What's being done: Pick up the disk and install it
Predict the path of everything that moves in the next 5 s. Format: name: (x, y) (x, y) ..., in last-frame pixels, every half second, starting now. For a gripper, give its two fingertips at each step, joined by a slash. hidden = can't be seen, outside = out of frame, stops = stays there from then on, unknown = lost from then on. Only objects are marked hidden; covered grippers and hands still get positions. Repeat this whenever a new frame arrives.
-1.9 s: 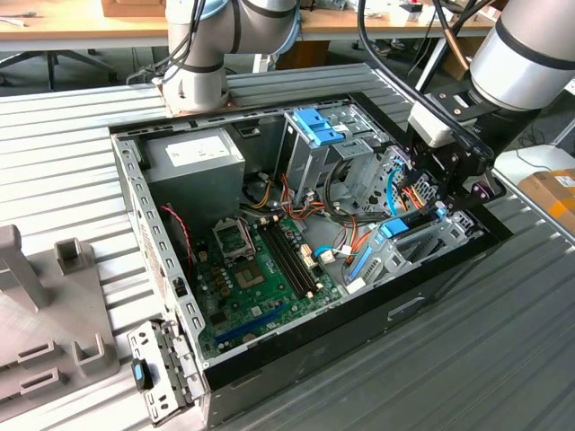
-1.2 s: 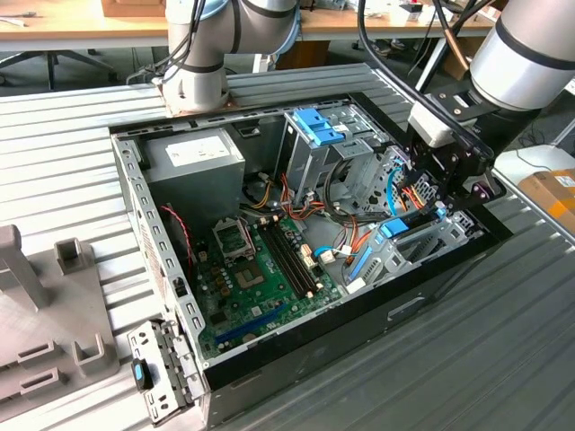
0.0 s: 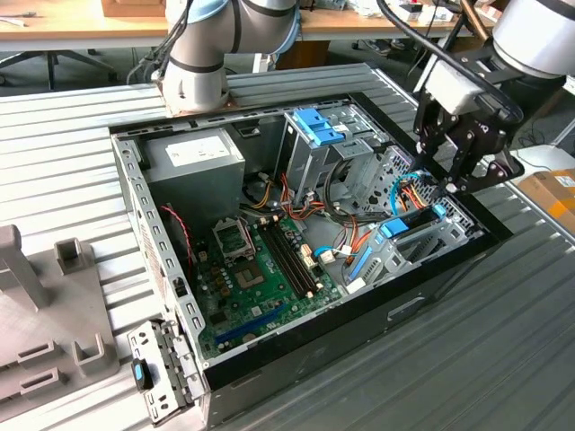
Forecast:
gripper: (421, 168)/(441, 193) (423, 162)/(442, 186) (426, 165)/(445, 188) (426, 166)/(445, 189) (424, 167)/(443, 190) (424, 167)/(443, 190) (424, 168)/(442, 190) (425, 171)/(440, 189) (427, 173)/(438, 187) (431, 178)/(435, 183) (431, 179)/(434, 182)

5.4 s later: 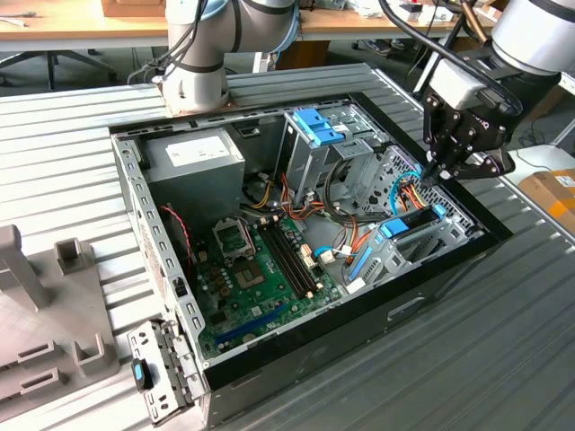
gripper: (431, 178)/(434, 182) (438, 189)/(441, 193) (435, 187)/(438, 191) (437, 188)/(440, 192) (434, 190)/(437, 194) (433, 191)/(436, 195) (431, 193)/(435, 197) (430, 196)/(433, 200) (428, 199)/(431, 204) (426, 202)/(429, 207) (425, 204)/(428, 208)

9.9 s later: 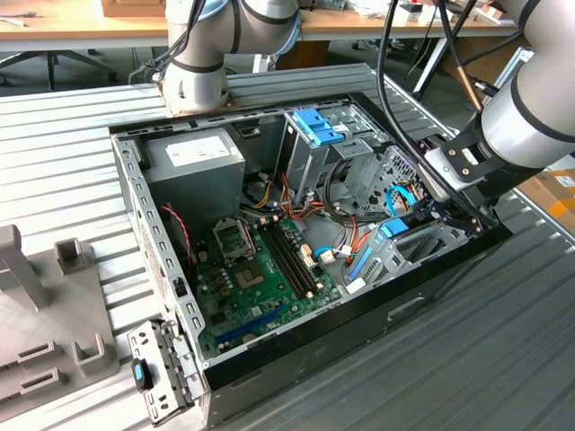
gripper: (423, 208)/(426, 213) (422, 209)/(425, 213) (422, 209)/(424, 213) (421, 210)/(423, 214) (420, 211)/(423, 215) (419, 212)/(422, 216) (418, 210)/(423, 219) (419, 205)/(427, 218) (429, 191)/(437, 204) (434, 183)/(443, 197) (434, 186)/(444, 199)

